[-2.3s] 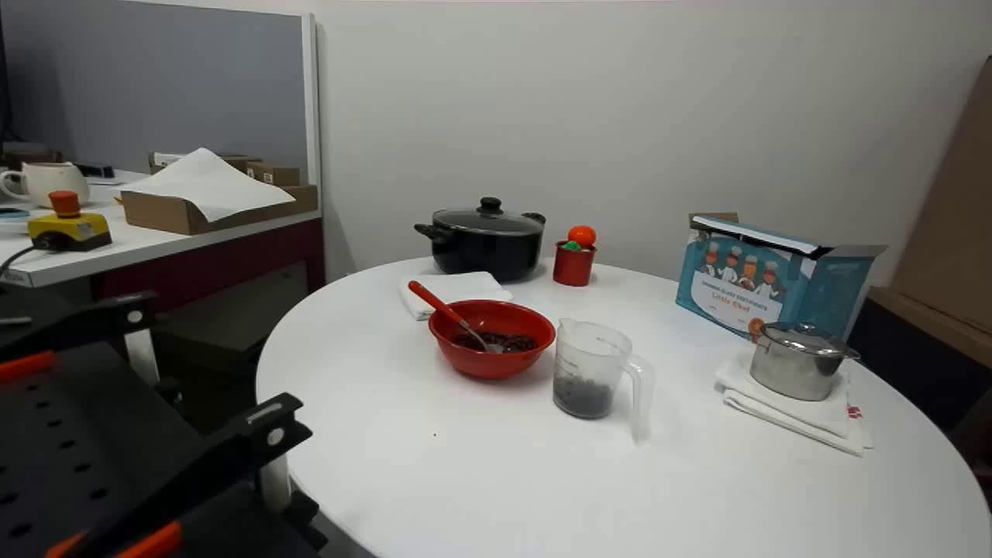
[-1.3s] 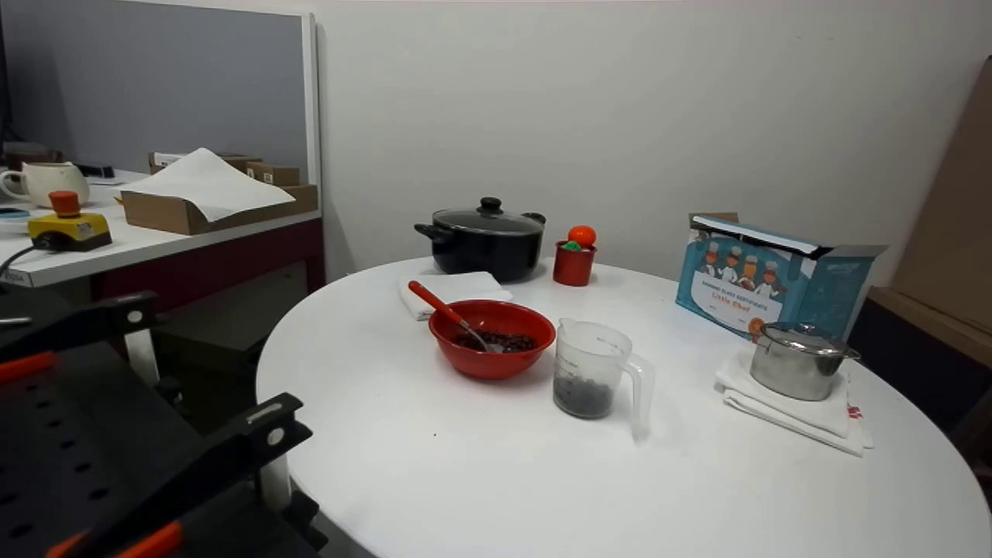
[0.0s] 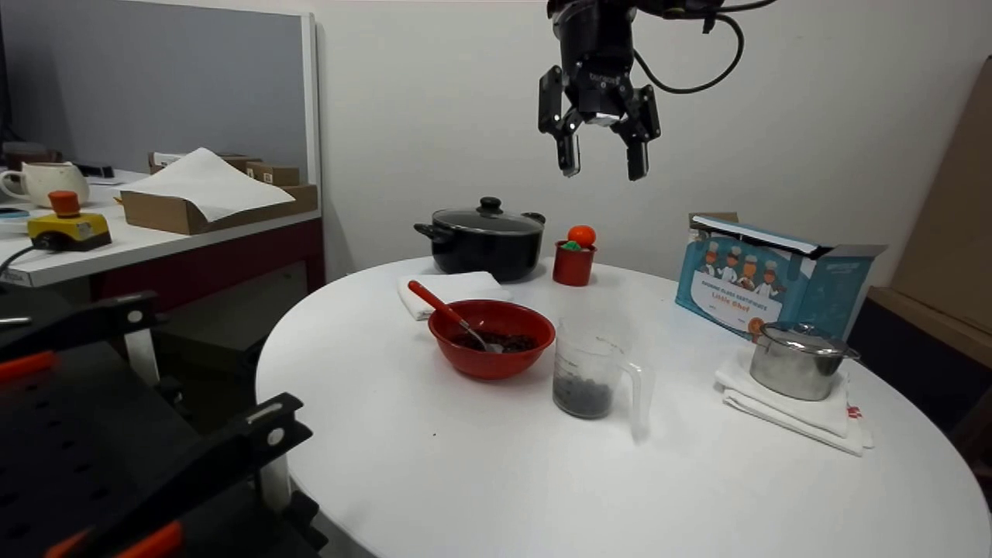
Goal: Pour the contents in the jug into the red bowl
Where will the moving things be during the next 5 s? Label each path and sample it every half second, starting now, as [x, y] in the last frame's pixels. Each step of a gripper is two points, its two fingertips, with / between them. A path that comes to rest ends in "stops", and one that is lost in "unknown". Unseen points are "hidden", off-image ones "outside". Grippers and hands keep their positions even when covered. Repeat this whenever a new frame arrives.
clear plastic measuring jug: [597, 374] [597, 374] [597, 374] [597, 374] [597, 374] [597, 374] [597, 374] [598, 373] [595, 368] [588, 341] [580, 292]
dark beans: [583, 397] [583, 397] [583, 397] [583, 397] [583, 397] [583, 397] [583, 397] [584, 396] [581, 391] [576, 364] [573, 315]
gripper: [639, 178]/[578, 176] [633, 186]/[572, 184] [641, 147]/[579, 152] [696, 187]/[614, 194] [711, 286]/[632, 297] [693, 336]/[622, 349] [691, 370]/[628, 388] [665, 381]/[625, 395] [643, 384]/[628, 390] [630, 375]/[617, 381] [630, 315]/[619, 320]

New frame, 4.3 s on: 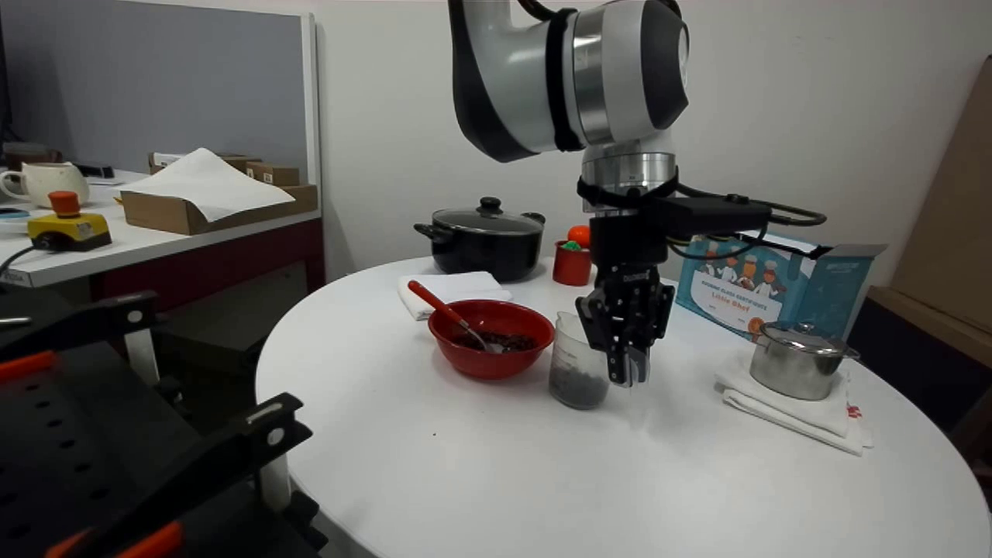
clear plastic measuring jug: [592, 364] [584, 315] [576, 265] [552, 236] [524, 216] [497, 234] [510, 220] [528, 218] [533, 213] [539, 194] [542, 178]
dark beans: [578, 387] [575, 338] [571, 289] [556, 261] [536, 244] [509, 259] [526, 239] [543, 234] [544, 227] [540, 237] [510, 303]
gripper: [637, 380]/[623, 386] [628, 352]/[615, 358] [622, 260]/[614, 265] [575, 171]/[571, 175] [561, 173]/[559, 179] [516, 184]/[512, 195] [528, 165]/[528, 175] [533, 171]/[537, 179] [528, 165]/[535, 172] [529, 145]/[538, 149] [524, 130]/[533, 133]

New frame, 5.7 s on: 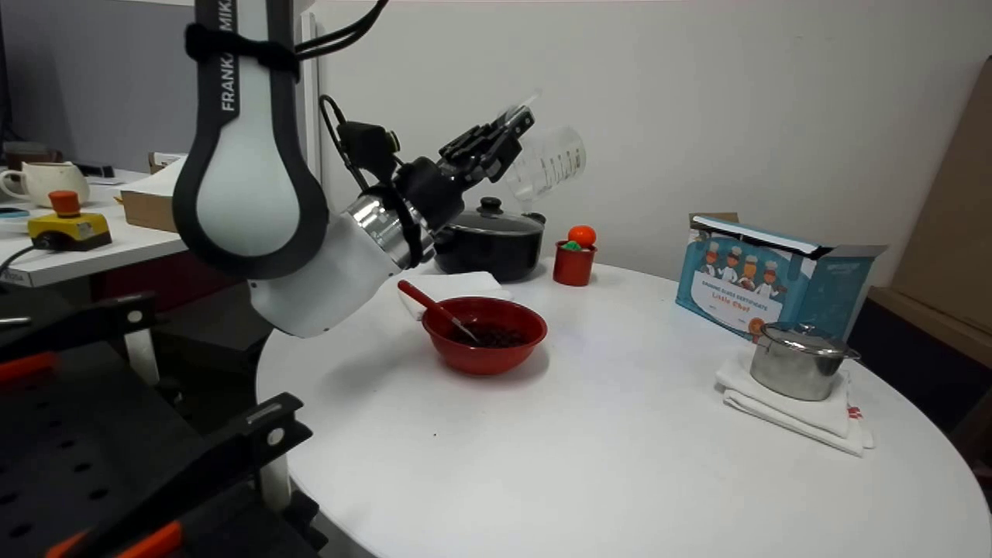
clear plastic measuring jug: [539, 157] [550, 212] [564, 240] [582, 229] [599, 247] [596, 311] [559, 332] [580, 306] [624, 266] [660, 290] [642, 354]
gripper: [516, 114]/[528, 115] [528, 160]/[537, 162] [558, 212]/[563, 216] [588, 196]/[591, 198] [641, 207]/[643, 208] [645, 295]/[646, 298] [622, 356]/[617, 360] [580, 315]/[569, 316] [661, 276]/[649, 280] [715, 298]/[700, 304] [687, 371]/[668, 377]

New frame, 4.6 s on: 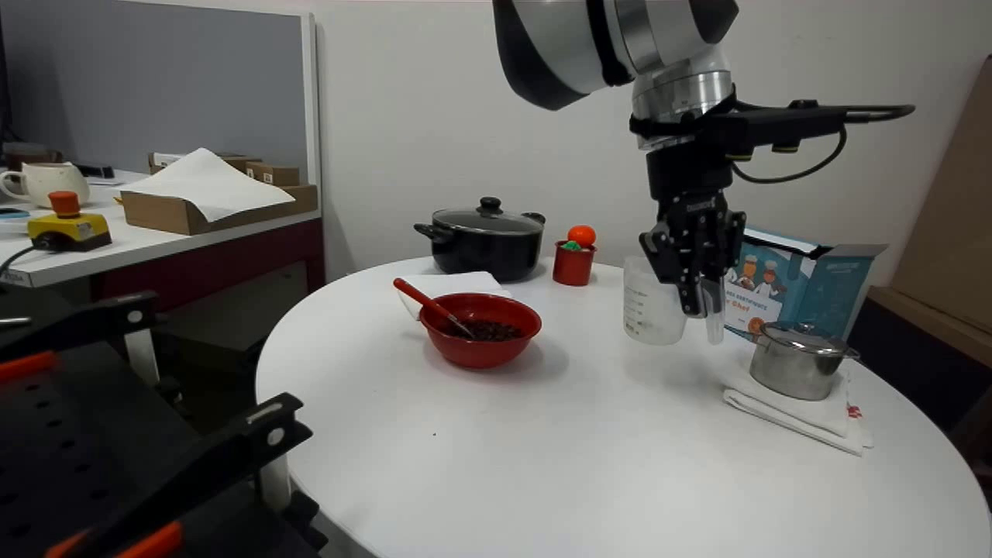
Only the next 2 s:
clear plastic measuring jug: [663, 301] [637, 368] [633, 373] stops
gripper: [713, 310]/[698, 316] [680, 385]/[661, 390] [680, 402]/[626, 409] [719, 276]/[638, 282] [630, 145]/[539, 152]

